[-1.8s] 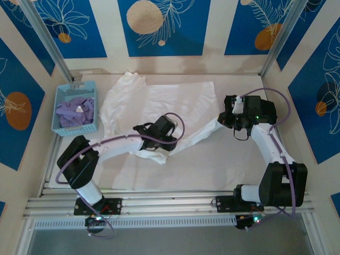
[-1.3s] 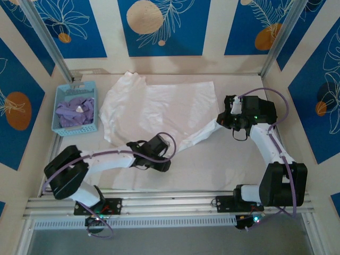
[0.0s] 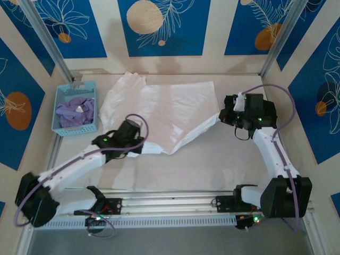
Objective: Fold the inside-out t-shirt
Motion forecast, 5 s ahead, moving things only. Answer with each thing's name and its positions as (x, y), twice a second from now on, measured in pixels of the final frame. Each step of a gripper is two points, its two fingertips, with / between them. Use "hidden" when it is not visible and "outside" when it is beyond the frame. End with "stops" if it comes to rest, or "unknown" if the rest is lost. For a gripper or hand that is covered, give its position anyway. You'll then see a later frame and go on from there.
white t-shirt: (155, 113) (152, 115) (154, 118) (180, 123) (168, 122) (159, 121) stops
robot's left gripper: (139, 142)/(139, 142) (82, 94)/(82, 94) outside (81, 32)/(81, 32) (119, 65)/(130, 68) (113, 105)/(126, 103) (109, 141)/(121, 137) (121, 140)/(121, 140) (121, 133)/(127, 131) (136, 147)/(146, 149) (148, 162)/(156, 166)
robot's right gripper: (220, 114)/(220, 114) (259, 81)/(259, 81) (312, 83)/(313, 83) (270, 56)/(271, 56) (223, 73)/(227, 74) (186, 113)/(193, 113) (136, 172)/(142, 164) (140, 162)/(140, 162) (149, 146)/(149, 146) (156, 145)/(156, 145) (157, 146)/(157, 146)

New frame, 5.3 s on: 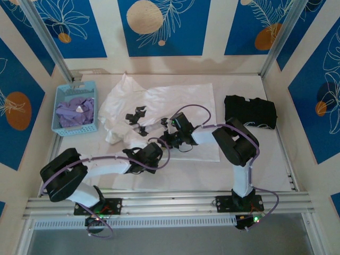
white t-shirt: (158, 122) (158, 122) (158, 122) (159, 122) (159, 122) (159, 119) (160, 124) (162, 135) (146, 134) (126, 129) (131, 129)
robot's left gripper: (151, 161)/(154, 163) (143, 156)/(143, 156) (126, 145)/(126, 145) (123, 139)/(123, 139) (121, 139)/(121, 139) (116, 139)/(116, 139) (70, 108)/(70, 108) (36, 69)/(36, 69) (75, 58)/(75, 58) (27, 57)/(27, 57) outside
robot's right gripper: (157, 145)/(157, 145) (157, 145)/(158, 145) (196, 141)/(206, 144) (213, 156)/(223, 161) (217, 160)/(220, 161) (218, 150)/(218, 150) (252, 106)/(253, 106) (284, 80)/(284, 81) (252, 68)/(253, 68) (272, 67)/(272, 67) (291, 72)/(291, 72)

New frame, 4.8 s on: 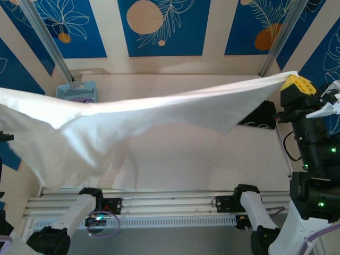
white t-shirt: (114, 126) (156, 134) (166, 126) (162, 119) stops
robot's left gripper: outside (72, 57)/(72, 57) (114, 77)/(121, 78) (109, 89)/(121, 86) (118, 137)/(128, 131) (109, 142)/(119, 136) (114, 155)/(126, 150) (115, 175)/(127, 171) (119, 179)/(129, 176) (123, 178)/(123, 178) (113, 156)/(113, 156)
robot's right gripper: (293, 74)/(294, 74) (255, 68)/(255, 68) (215, 82)/(218, 83) (205, 94)/(215, 95) (206, 127)/(214, 131) (207, 133)/(215, 138) (223, 139)/(233, 145) (227, 148)/(235, 154) (227, 150)/(231, 153) (229, 148)/(229, 149) (230, 137)/(230, 137)

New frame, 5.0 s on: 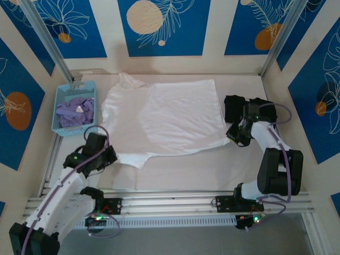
white t-shirt: (160, 120) (159, 113) (159, 109) (159, 108) (160, 111) (160, 114) (160, 119) stops
robot's left gripper: (113, 157)/(113, 157) (108, 131)/(108, 131) (106, 118)/(106, 118) (106, 115)/(114, 110) (116, 136)/(123, 131) (115, 148)/(123, 143) (109, 145)/(117, 139) (107, 146)/(115, 140) (107, 146)/(114, 140) (105, 144)/(113, 137) (115, 122)/(124, 119)
robot's right gripper: (230, 138)/(230, 138) (227, 124)/(227, 124) (223, 113)/(223, 113) (216, 108)/(222, 111) (212, 124)/(218, 125) (218, 141)/(223, 142) (154, 135)/(160, 128) (133, 142)/(136, 136) (146, 121)/(147, 121) (164, 121)/(172, 119) (177, 127)/(185, 125)

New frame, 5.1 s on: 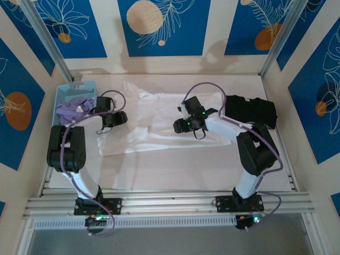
white t-shirt: (160, 120) (160, 120) (160, 120) (160, 120) (161, 123) (160, 138) stops
robot's left gripper: (117, 121)/(125, 118) (122, 119)/(122, 119) (116, 113)/(116, 113) (111, 120)/(121, 116) (118, 143)/(127, 138) (110, 143)/(121, 136) (112, 118)/(122, 112) (113, 110)/(123, 104) (118, 100)/(127, 95) (123, 96)/(127, 94) (126, 93)/(126, 93)
robot's right gripper: (177, 128)/(185, 126) (179, 129)/(187, 127) (187, 130)/(195, 129) (203, 125)/(217, 128) (209, 131)/(219, 138) (212, 127)/(223, 133) (212, 104)/(224, 108) (217, 108)/(218, 108) stops

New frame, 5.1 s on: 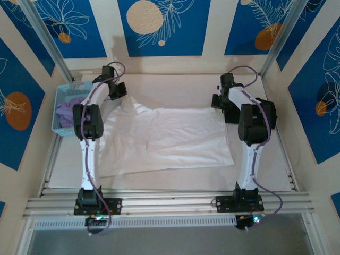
white t-shirt: (160, 138) (160, 138) (160, 138) (160, 138) (160, 139) (161, 142) (162, 146) stops
robot's left gripper: (125, 94)/(125, 94) (114, 92)/(114, 92) (116, 98)/(116, 98) (116, 96)/(116, 96) (116, 96)/(116, 96) (111, 108)/(111, 108) (111, 141)/(111, 141) stops
robot's right gripper: (216, 106)/(217, 106) (221, 103)/(221, 103) (216, 103)/(222, 103) (217, 108)/(223, 109) (220, 107)/(220, 107) (224, 108)/(224, 109) (224, 126)/(228, 127) (161, 136)/(174, 124) (129, 153)/(138, 136) (125, 140)/(136, 127) (136, 136)/(141, 130)

